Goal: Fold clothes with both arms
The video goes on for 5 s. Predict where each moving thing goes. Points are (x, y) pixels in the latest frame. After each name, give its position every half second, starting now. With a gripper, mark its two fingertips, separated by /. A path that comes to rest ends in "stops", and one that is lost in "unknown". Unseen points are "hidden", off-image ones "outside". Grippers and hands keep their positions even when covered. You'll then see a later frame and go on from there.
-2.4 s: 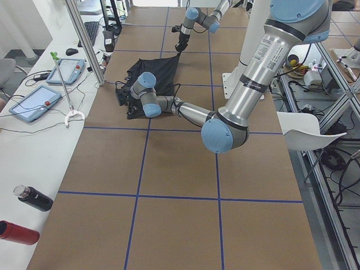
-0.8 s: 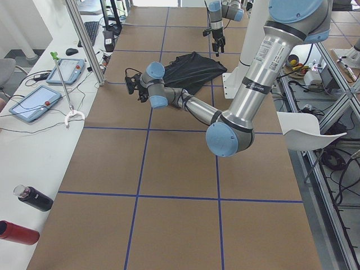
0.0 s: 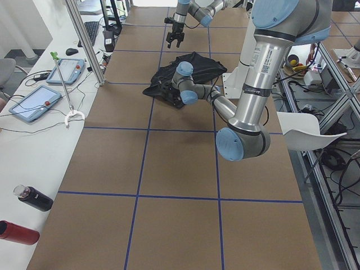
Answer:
black garment: (184, 77) (184, 77) (184, 77) (183, 77) (183, 77) (178, 78) (171, 80) (164, 82) (160, 83) stops
robot's left gripper: (173, 104)/(167, 93) (180, 108)/(175, 99) (179, 110)/(175, 101) (178, 109)/(175, 105) (175, 104)/(175, 104) (152, 94)/(152, 94) (127, 85)/(127, 84) (118, 83)/(118, 82) (120, 87)/(121, 76) (129, 92)/(130, 79) (139, 100)/(139, 86)
robot's right gripper: (170, 48)/(178, 48) (165, 49)/(173, 48) (165, 49)/(173, 48) (165, 49)/(173, 49) (165, 50)/(173, 49) (165, 51)/(173, 50) (164, 51)/(173, 50) (164, 50)/(172, 49) (168, 56)/(176, 55) (178, 66)/(182, 62) (187, 70)/(184, 66)

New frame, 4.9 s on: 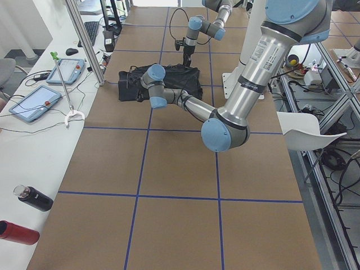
robot's right gripper: (186, 70)/(184, 66) (188, 70)/(185, 67) (190, 72)/(187, 69) (190, 72)/(188, 70) (189, 71)/(189, 71) (190, 66)/(190, 66) (196, 68)/(196, 68) (196, 65)/(196, 65) (198, 67)/(198, 64) (195, 68)/(197, 64) (193, 67)/(197, 65)

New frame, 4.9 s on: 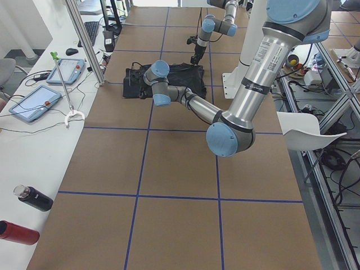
robot's left gripper: (139, 95)/(139, 81) (139, 95)/(139, 81) (139, 95)/(139, 80) (139, 95)/(139, 80) (139, 94)/(139, 80) (139, 93)/(139, 79) (140, 93)/(139, 79) (145, 90)/(143, 75) (170, 87)/(166, 73) (185, 89)/(179, 76) (192, 92)/(186, 79)

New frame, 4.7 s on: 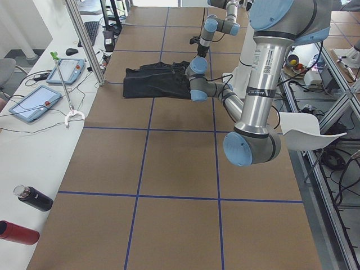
black garment: (164, 82) (164, 82) (164, 82) (164, 82) (164, 82) (164, 82) (164, 81) (165, 81) (166, 81) (171, 81) (176, 80)
robot's left gripper: (187, 89)/(182, 76) (197, 93)/(191, 82) (201, 95)/(196, 88) (200, 98)/(195, 91) (201, 99)/(196, 93) (203, 99)/(198, 93) (205, 100)/(201, 95) (203, 97)/(203, 97) (206, 93)/(206, 93) (214, 84)/(214, 84) (218, 74)/(218, 74)
robot's right gripper: (197, 67)/(197, 66) (197, 67)/(197, 66) (197, 67)/(197, 67) (197, 67)/(197, 67) (197, 67)/(198, 67) (197, 67)/(198, 67) (197, 67)/(198, 67) (197, 67)/(198, 67) (197, 65)/(198, 65) (200, 60)/(201, 60) (205, 55)/(205, 55)

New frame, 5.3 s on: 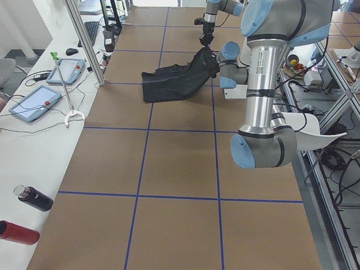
black garment: (179, 80) (173, 81) (167, 82) (163, 83) (162, 83) stops
robot's left gripper: (215, 68)/(215, 67) (188, 64)/(188, 64) (165, 72)/(165, 72) (152, 81)/(152, 81) (136, 97)/(134, 92) (132, 102)/(127, 89) (135, 102)/(134, 88) (132, 120)/(137, 106) (127, 149)/(137, 136) (134, 161)/(144, 146) (150, 160)/(160, 144)
robot's right gripper: (204, 51)/(204, 51) (181, 46)/(181, 46) (163, 52)/(163, 52) (151, 59)/(152, 59) (137, 62)/(142, 61) (131, 55)/(140, 53) (138, 47)/(144, 44) (145, 30)/(149, 25) (153, 18)/(154, 14) (161, 6)/(161, 1) (172, 3)/outside

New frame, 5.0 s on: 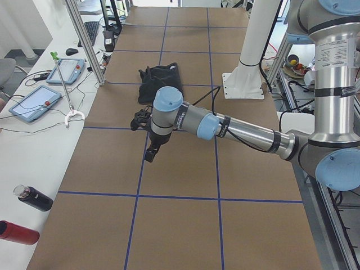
robot's left gripper: (150, 160)/(160, 144) (156, 163)/(166, 147) (152, 158)/(163, 142) (154, 152)/(165, 136) (156, 148)/(167, 132) (155, 145)/(166, 129) stops
robot's right gripper: (172, 3)/outside (176, 3)/outside (179, 4)/outside (180, 4)/outside (180, 3)/outside (180, 4)/outside (180, 4)/outside (179, 10)/(177, 4) stops

